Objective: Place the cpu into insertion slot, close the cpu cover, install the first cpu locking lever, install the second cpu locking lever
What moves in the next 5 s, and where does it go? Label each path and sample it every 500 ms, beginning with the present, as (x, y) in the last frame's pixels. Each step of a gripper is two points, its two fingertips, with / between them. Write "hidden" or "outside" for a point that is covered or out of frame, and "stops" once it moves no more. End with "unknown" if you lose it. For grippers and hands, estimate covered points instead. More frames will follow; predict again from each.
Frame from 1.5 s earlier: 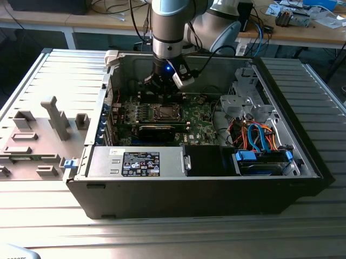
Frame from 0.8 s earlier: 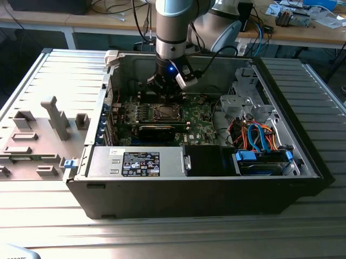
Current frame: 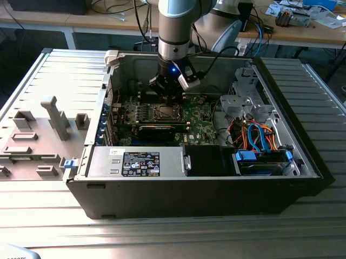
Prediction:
gripper: (169, 104)/(169, 104) (169, 102)/(169, 102) (167, 101)/(167, 102) (162, 101)/(162, 101) (162, 100)/(162, 100) (163, 100)/(163, 100) (165, 101)/(165, 101) (167, 102)/(166, 102) stops

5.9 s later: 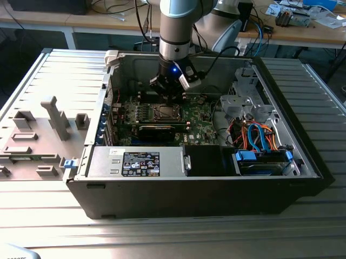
gripper: (170, 104)/(169, 104) (172, 105)/(172, 105) (173, 105)/(173, 105) (174, 103)/(174, 103) (174, 101)/(174, 101) (174, 105)/(174, 105) (175, 110)/(174, 110) (175, 114)/(175, 114) (175, 117)/(175, 117) (175, 115)/(175, 115) (176, 111)/(176, 111)

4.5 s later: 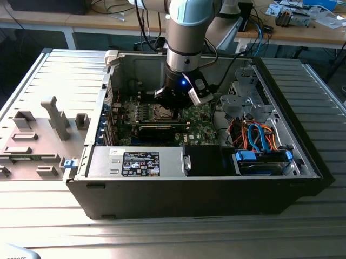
gripper: (175, 115)/(175, 115) (176, 111)/(176, 111) (176, 110)/(176, 110) (176, 110)/(176, 110) (176, 110)/(176, 110) (176, 104)/(175, 104) (175, 99)/(175, 99) (175, 96)/(175, 96) (175, 94)/(175, 94) (175, 91)/(175, 91) (175, 88)/(175, 88)

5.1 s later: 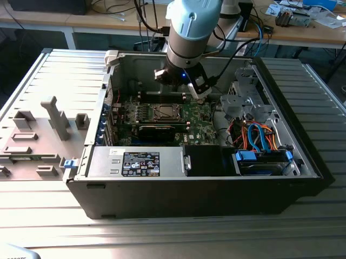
gripper: (175, 87)/(175, 87) (175, 85)/(175, 85) (175, 82)/(175, 82) (175, 80)/(175, 80) (175, 77)/(175, 77) (175, 75)/(175, 75) (175, 72)/(175, 72) (175, 70)/(175, 70) (175, 71)/(175, 71) (175, 80)/(175, 80) (175, 88)/(175, 88)

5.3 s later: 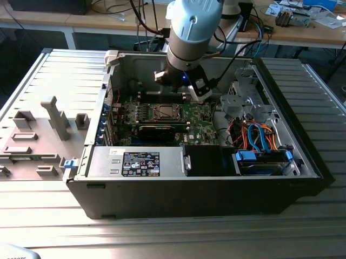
gripper: (175, 92)/(175, 92) (175, 98)/(175, 98) (176, 105)/(176, 105) (174, 108)/(174, 108) (171, 112)/(171, 112) (167, 113)/(167, 113) (163, 114)/(163, 114) (159, 115)/(159, 115) (154, 118)/(154, 118) stops

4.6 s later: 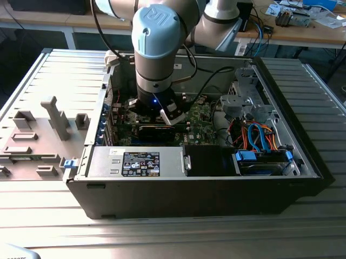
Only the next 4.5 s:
gripper: (154, 119)/(154, 119) (154, 120)/(153, 120) (153, 118)/(153, 118) (153, 119)/(153, 119) (153, 118)/(153, 119) (153, 119)/(153, 119) (154, 118)/(154, 118) (161, 116)/(161, 116) (163, 112)/(162, 112) (163, 110)/(163, 110)

